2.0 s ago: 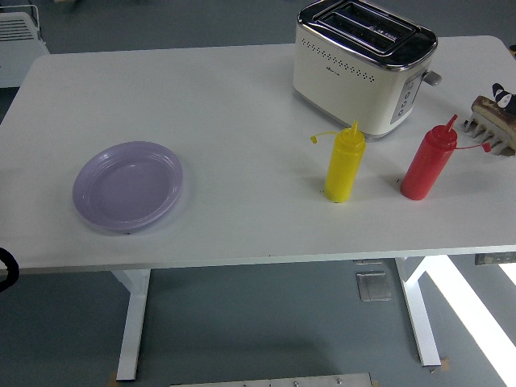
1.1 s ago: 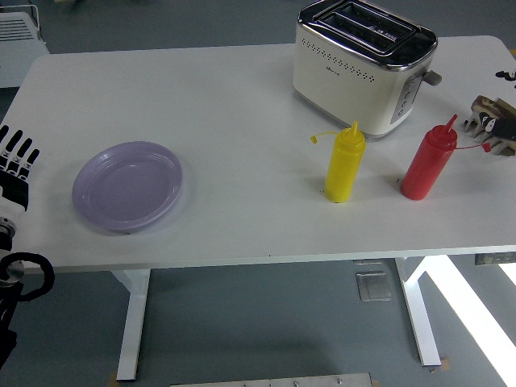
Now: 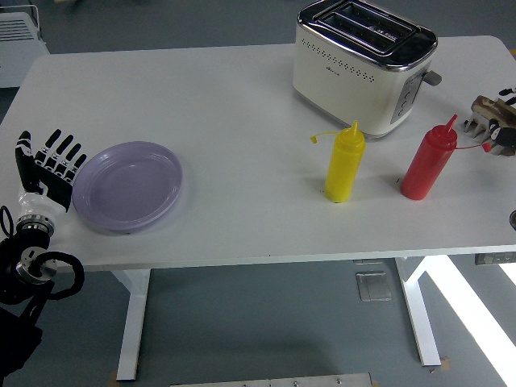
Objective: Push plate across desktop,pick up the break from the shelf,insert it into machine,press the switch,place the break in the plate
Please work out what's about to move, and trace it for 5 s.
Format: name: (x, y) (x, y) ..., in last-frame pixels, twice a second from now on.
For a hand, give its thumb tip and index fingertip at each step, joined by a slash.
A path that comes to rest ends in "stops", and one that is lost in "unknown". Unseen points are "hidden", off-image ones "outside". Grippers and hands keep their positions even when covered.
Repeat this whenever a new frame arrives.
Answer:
purple plate: (127, 185) (139, 182) (153, 180) (168, 182) (177, 183) (182, 184) (190, 186) (200, 188) (213, 191) (220, 194) (222, 195)
slice of bread: (496, 123) (496, 123) (497, 119) (497, 111) (496, 95) (491, 65) (463, 26) (417, 5) (384, 1) (376, 0) (382, 0)
left robot hand: (26, 132)/(59, 131) (46, 134)/(79, 133) (64, 131)/(97, 131) (84, 129)/(116, 131) (96, 128)/(128, 131) (103, 127)/(134, 131) (112, 126)/(144, 131) (123, 125)/(154, 130) (137, 122)/(168, 128) (137, 117)/(168, 122) (82, 106)/(116, 107)
right robot hand: (492, 122)/(500, 93) (493, 123)/(498, 98) (497, 119)/(500, 99) (502, 106)/(506, 88) (507, 86)/(512, 70) (512, 51)/(514, 35) (491, 14)/(495, 4) (443, 2)/(447, 0) (404, 0)/(409, 0) (393, 0)/(398, 0) (396, 0)/(401, 0)

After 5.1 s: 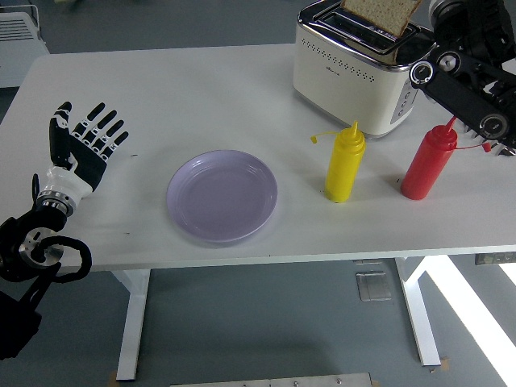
slice of bread: (384, 0) (374, 4) (367, 10) (368, 14) (373, 16) (360, 18) (356, 27) (355, 30) stops
left robot hand: (69, 103)/(103, 104) (17, 100)/(55, 96) (2, 98)/(39, 92) (0, 93)/(33, 87) (0, 86)/(27, 79) (0, 85)/(18, 77) (0, 99)/(31, 87) (0, 103)/(36, 91) (0, 104)/(35, 92) (0, 106)/(30, 94) (0, 107)/(23, 95)
right robot hand: (397, 0)/(401, 0) (381, 0)/(387, 0) (370, 1)/(378, 0) (371, 4)/(378, 0) (376, 7)/(382, 0) (360, 8)/(368, 0) (358, 20)/(366, 4) (354, 27)/(366, 7) (352, 23)/(368, 4) (393, 7)/(406, 0) (457, 1)/(460, 0)

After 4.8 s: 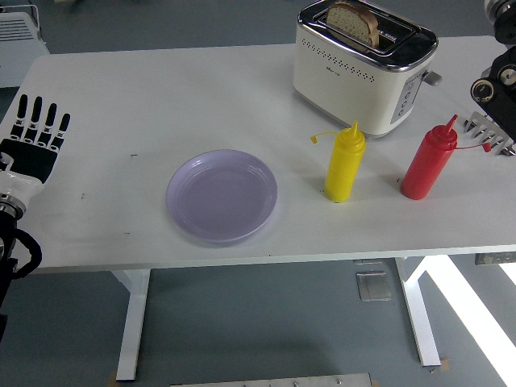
slice of bread: (352, 31) (352, 31) (352, 31) (352, 31) (352, 34) (352, 40) (352, 44) (352, 39) (352, 31) stops
gray toaster lever: (432, 78) (432, 78) (432, 78) (432, 78) (429, 83) (425, 92) (423, 96) (426, 89) (431, 79) stops
right robot hand: (451, 0)/(458, 0) (464, 2)/(463, 0) (467, 33)/(453, 26) (452, 63)/(437, 57) (443, 82)/(428, 76) (438, 95)/(423, 89) (435, 99)/(421, 93) (443, 79)/(429, 74) (460, 27)/(445, 23) (401, 6)/(399, 0) (363, 0)/(373, 0)

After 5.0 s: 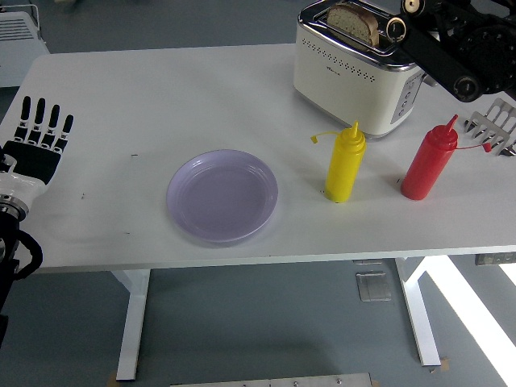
slice of bread: (352, 31) (352, 31) (353, 28) (352, 28) (352, 29) (351, 29) (348, 27) (342, 19) (347, 13) (359, 5) (355, 0)
left robot hand: (0, 109)/(27, 98) (0, 109)/(33, 97) (0, 109)/(36, 97) (0, 109)/(37, 96) (0, 105)/(38, 93) (0, 104)/(38, 92) (0, 104)/(37, 92) (0, 105)/(33, 94) (0, 108)/(30, 96) (0, 110)/(26, 98) (0, 110)/(22, 98)
right robot hand: (363, 0)/(373, 0) (343, 19)/(360, 0) (360, 29)/(371, 4) (353, 27)/(367, 5) (350, 32)/(364, 8) (348, 34)/(360, 10) (345, 30)/(356, 9) (338, 17)/(348, 3) (342, 5)/(351, 0) (356, 0)/(365, 0) (355, 0)/(362, 0)

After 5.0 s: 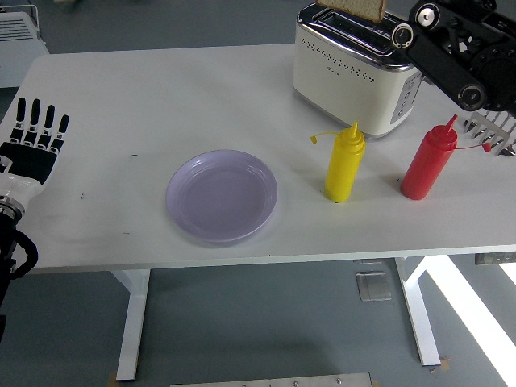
purple plate: (222, 195) (222, 195) (222, 195) (222, 195) (222, 195) (222, 195) (222, 195) (222, 195) (222, 195) (223, 197) (227, 207)
slice of bread: (355, 0) (318, 3) (235, 53) (185, 131) (184, 168) (193, 169) (197, 180) (198, 189) (201, 192) (204, 196) (203, 205)
left robot hand: (0, 110)/(22, 98) (0, 111)/(20, 99) (0, 114)/(19, 102) (0, 118)/(19, 106) (0, 120)/(21, 108) (0, 123)/(17, 111) (0, 121)/(13, 109) (0, 120)/(11, 108) (0, 120)/(9, 108) (0, 123)/(7, 111) (0, 126)/(10, 114)
right robot hand: (355, 0)/(362, 0) (324, 0)/(326, 0) (246, 8)/(242, 0) (185, 98)/(182, 71) (181, 140)/(177, 116) (189, 143)/(187, 121) (195, 154)/(192, 133) (198, 162)/(194, 142) (200, 166)/(197, 146) (204, 168)/(201, 148) (199, 178)/(202, 156)

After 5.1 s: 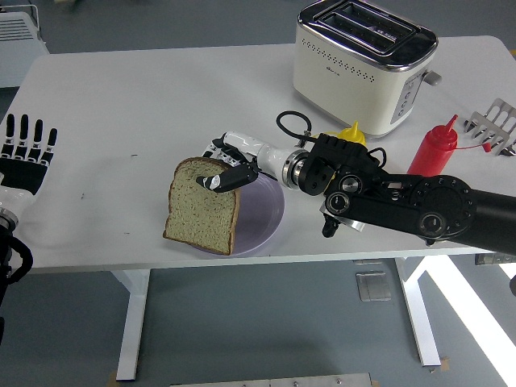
slice of bread: (202, 206) (205, 207) (206, 205) (208, 204) (212, 208) stops
left robot hand: (0, 127)/(10, 114) (0, 126)/(8, 114) (0, 127)/(2, 114) (0, 131)/(0, 119) (0, 133)/(0, 121) (0, 132)/(1, 120) (0, 125)/(3, 113) (0, 115)/(0, 103) (0, 107)/(0, 95) (0, 104)/(0, 92) (0, 103)/(0, 91)
right robot hand: (198, 180)/(202, 157) (194, 178)/(198, 159) (198, 168)/(200, 152) (205, 164)/(207, 147) (210, 159)/(215, 146) (217, 141)/(221, 128) (233, 97)/(237, 85) (281, 35)/(282, 26) (372, 6)/(355, 1) (452, 6)/(415, 5) (482, 13)/(445, 0)

